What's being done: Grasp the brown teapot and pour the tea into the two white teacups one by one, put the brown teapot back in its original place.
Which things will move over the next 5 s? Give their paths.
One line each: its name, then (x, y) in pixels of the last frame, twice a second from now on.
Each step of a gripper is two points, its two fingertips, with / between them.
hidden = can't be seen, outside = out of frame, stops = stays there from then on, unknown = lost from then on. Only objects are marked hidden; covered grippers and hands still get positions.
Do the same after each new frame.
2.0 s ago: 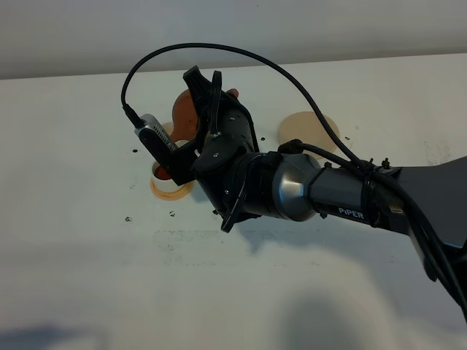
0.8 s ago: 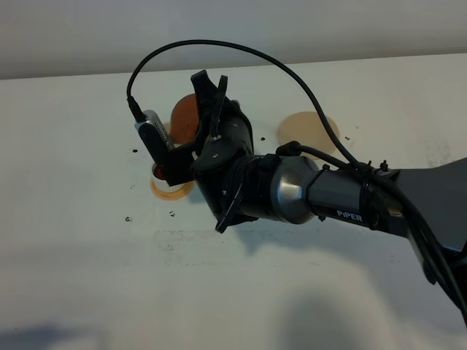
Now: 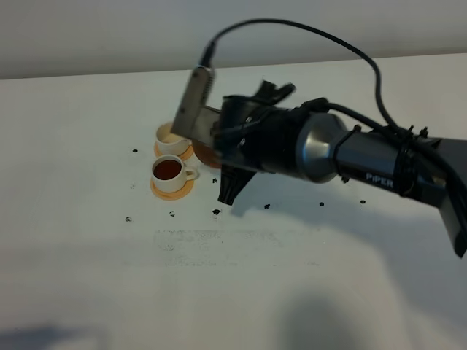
brown teapot: (217, 145) (222, 161) (221, 133) (221, 106) (214, 95) (210, 100) (208, 103) (203, 100) (200, 100) (198, 100) (200, 104)
black robot gripper: (239, 157)/(245, 151) (242, 176)/(249, 169) (243, 147)/(249, 140) (244, 118)/(249, 111) (240, 103)/(244, 98) (236, 102)/(240, 101) (234, 101)/(238, 104) (230, 96)/(233, 101) (225, 94)/(230, 100) stops

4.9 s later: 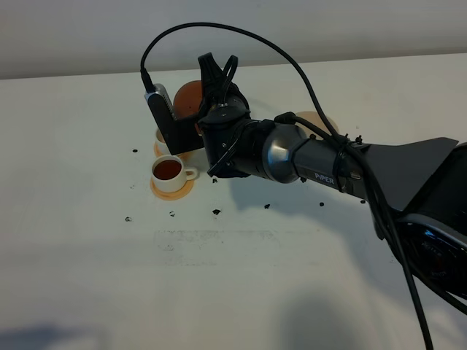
brown teapot: (200, 105) (200, 100) (199, 97) (197, 96) (196, 94) (195, 92) (194, 89) (193, 87) (191, 84) (190, 81) (190, 79)
black robot gripper: (225, 96)/(230, 102) (223, 90)/(229, 95) (222, 85)/(228, 90) (219, 83)/(225, 88) (216, 80)/(223, 84) (214, 76)/(221, 80) (212, 72)/(219, 77) (210, 69)/(217, 74) (207, 66)/(214, 71) (205, 63)/(213, 68) (204, 60)/(211, 65)

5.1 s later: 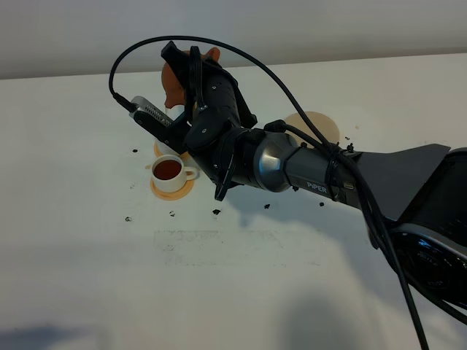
brown teapot: (190, 78) (190, 77) (191, 77) (192, 76) (193, 76) (195, 86) (196, 85) (204, 96) (224, 101) (230, 120) (252, 95)
black robot gripper: (204, 60)/(211, 64) (204, 59)/(211, 63) (205, 59)/(213, 63) (206, 58)/(213, 63) (206, 58)/(214, 62) (215, 72)/(221, 77) (222, 84)/(226, 88) (226, 110)/(231, 104) (244, 117)/(251, 111) (249, 137)/(256, 130) (270, 113)/(277, 106)

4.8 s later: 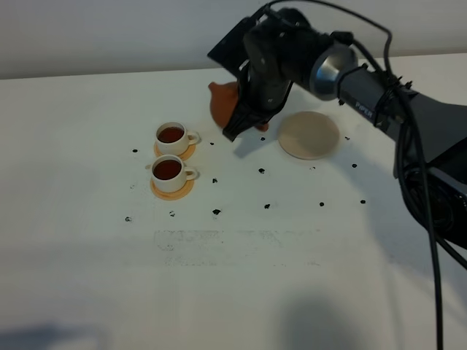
brown teapot: (236, 106) (268, 84) (282, 97) (295, 109) (309, 121) (310, 123) stops
black robot gripper: (254, 123)/(261, 117) (286, 103)/(293, 96) (298, 115)/(305, 109) (310, 128)/(318, 122) (322, 141)/(330, 135) (322, 143)/(330, 137) (322, 145)/(331, 139) (322, 139)/(340, 135) (379, 147)/(403, 146) (442, 183)/(466, 181) outside

